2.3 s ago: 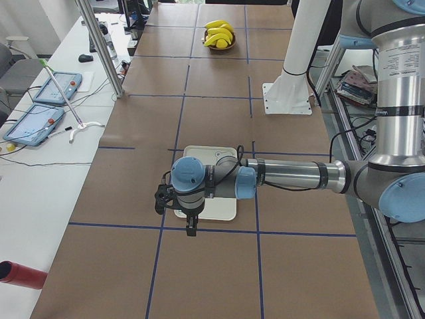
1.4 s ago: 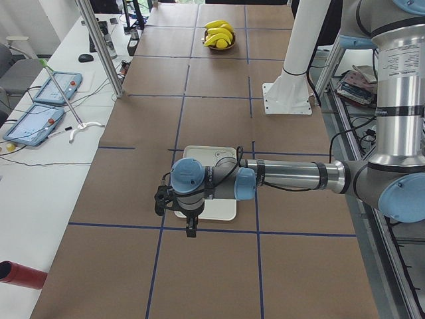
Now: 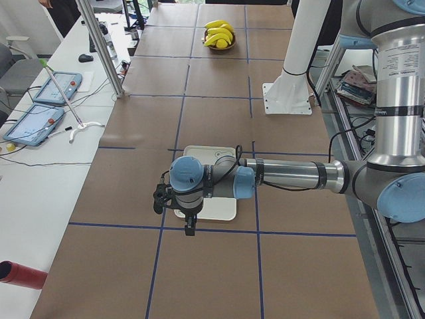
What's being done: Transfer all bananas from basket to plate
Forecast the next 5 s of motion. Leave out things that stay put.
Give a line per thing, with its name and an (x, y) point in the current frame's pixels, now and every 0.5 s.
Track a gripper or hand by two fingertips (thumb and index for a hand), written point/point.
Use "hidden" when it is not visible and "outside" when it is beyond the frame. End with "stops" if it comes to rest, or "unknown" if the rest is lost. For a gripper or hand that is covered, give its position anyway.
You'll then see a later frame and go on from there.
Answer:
curved yellow banana: (218, 25) (218, 25) (218, 25) (218, 25) (218, 25) (218, 25) (218, 25) (218, 25) (217, 23) (222, 18) (224, 15)
human hand on the left: (50, 5)/(50, 8) (60, 21)/(58, 26) (59, 36)/(58, 42) (52, 50)/(54, 55) (49, 56)/(52, 60) (47, 60)/(52, 64) (46, 64)/(51, 68) (44, 66)/(49, 70) (44, 66)/(49, 69) (51, 51)/(55, 54) (55, 41)/(60, 42)
robot's right gripper: outside (214, 2)/outside (217, 10)/(218, 6) (221, 17)/(221, 14) (223, 22)/(223, 18) (223, 24)/(223, 20) (224, 26)/(223, 22) (224, 26)/(224, 23) (224, 26)/(224, 24) (226, 22)/(226, 20) (230, 14)/(230, 12)

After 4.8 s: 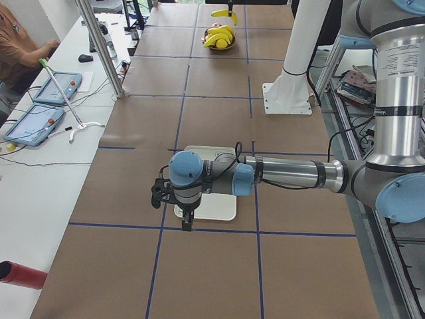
curved yellow banana: (224, 15) hidden hidden (205, 4) (206, 26) (208, 47) (212, 53) (217, 56) stops
human hand on the left: (54, 42)/(59, 44) (56, 40)/(61, 40) (57, 38)/(62, 37) stops
robot's left gripper: (189, 225)/(192, 201) (189, 226)/(192, 202) (189, 226)/(192, 202) (185, 223)/(189, 198) (173, 197)/(177, 175) (168, 152)/(171, 132) (176, 112)/(175, 94) (189, 81)/(185, 63) (208, 68)/(206, 50) (212, 62)/(209, 44) (212, 61)/(210, 45)
robot's right gripper: (231, 18)/(231, 16) (227, 4)/(227, 2) outside (201, 3)/(200, 1) (205, 32)/(205, 31) (212, 50)/(212, 49) (217, 56)/(217, 55) (221, 58)/(220, 58) stops

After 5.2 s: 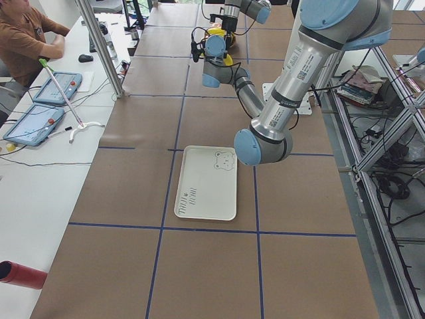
curved yellow banana: (218, 57) (212, 63) (207, 69) (201, 74) (203, 109) (206, 147) (205, 173) (204, 188) (203, 194) (203, 198) (203, 198)
robot's left gripper: (213, 61)/(211, 46) (212, 59)/(212, 52) (210, 62)/(209, 54) (196, 77)/(195, 70) (193, 104)/(192, 97) (200, 149)/(198, 142) (198, 180)/(196, 173) (199, 193)/(197, 187) (200, 198)/(197, 187) (195, 188)/(191, 173) (193, 171)/(189, 155)
robot's right gripper: (222, 57)/(221, 57) (223, 55)/(221, 55) (225, 50)/(223, 50) (223, 42)/(221, 43) (215, 37)/(214, 37) (213, 37)/(213, 36) (212, 37)/(213, 36) (212, 37)/(213, 36) (212, 37)/(213, 36) (211, 32)/(212, 30) (212, 24)/(213, 20)

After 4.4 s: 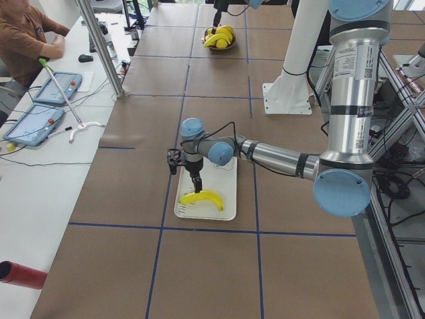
straighter yellow banana: (217, 39) (217, 39) (217, 39) (217, 39) (217, 39) (216, 39) (216, 39) (215, 39) (212, 37) (208, 34) (208, 36)
human hand on the left: (56, 37)/(60, 35) (56, 37)/(60, 35) (56, 37)/(60, 35) (56, 37)/(60, 35) (56, 37)/(60, 35) (56, 37)/(60, 35) (56, 37)/(60, 35) (56, 37)/(60, 35) (65, 30)/(70, 31) (75, 24)/(81, 27) (81, 20)/(87, 24)
human hand on the right: outside outside outside outside outside outside outside (82, 19)/(88, 18) (89, 18)/(94, 16) (96, 16)/(102, 14) (101, 14)/(107, 12)
robot's left gripper: (197, 193)/(193, 178) (193, 174)/(189, 158) (192, 163)/(188, 147) (191, 161)/(188, 145) (191, 161)/(188, 145) (191, 161)/(188, 145) (191, 161)/(188, 145) (191, 161)/(188, 145) (191, 161)/(188, 145) (188, 150)/(185, 134) (190, 120)/(188, 104)
robot's right gripper: (212, 34)/(213, 33) (211, 25)/(212, 21) (215, 28)/(214, 23) (216, 36)/(214, 31) (217, 39)/(215, 33) (217, 40)/(215, 34) (217, 41)/(216, 36) (218, 42)/(217, 38) (217, 39)/(216, 37) (212, 32)/(211, 31) (207, 40)/(206, 38)

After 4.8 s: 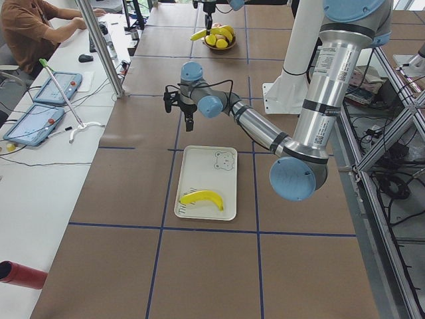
straighter yellow banana: (206, 33) (212, 42) (218, 52) (222, 57) (224, 58) (225, 59) (226, 59) (227, 60) (225, 65) (221, 73) (217, 80)
robot's left gripper: (188, 131)/(186, 116) (193, 106)/(189, 90) (199, 94)/(194, 77) (206, 80)/(203, 63) (215, 71)/(212, 54) (216, 69)/(213, 53) (216, 68)/(213, 54) (215, 65)/(213, 57) (215, 65)/(214, 57) (214, 67)/(213, 59) (207, 84)/(206, 76)
robot's right gripper: (208, 36)/(207, 34) (209, 48)/(209, 45) (216, 58)/(216, 55) (220, 61)/(220, 58) (222, 61)/(221, 59) (222, 61)/(222, 59) (224, 62)/(223, 60) (224, 62)/(223, 60) (226, 61)/(224, 57) (228, 57)/(225, 52) (229, 51)/(227, 46)

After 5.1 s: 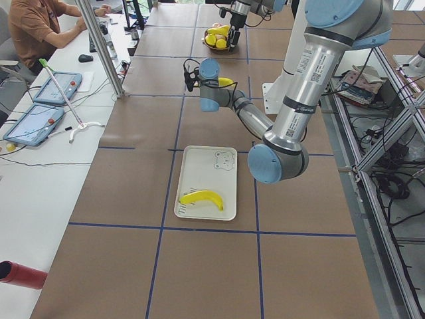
straighter yellow banana: (216, 82) (215, 114) (214, 147) (213, 174) (212, 175) (210, 176) stops
robot's left gripper: (206, 89)/(204, 82) (201, 131)/(200, 123) (200, 167)/(199, 158) (201, 179)/(200, 170) (198, 182)/(196, 173) (198, 186)/(196, 171) (196, 188)/(194, 169) (185, 176)/(183, 156) (169, 152)/(165, 133) (173, 138)/(168, 119) (178, 128)/(174, 110)
robot's right gripper: (228, 51)/(226, 46) (223, 49)/(221, 43) (221, 48)/(219, 42) (220, 49)/(219, 42) (221, 49)/(219, 43) (221, 49)/(219, 43) (220, 49)/(219, 42) (217, 44)/(215, 37) (218, 37)/(216, 31) (221, 32)/(222, 25) (221, 33)/(224, 25)

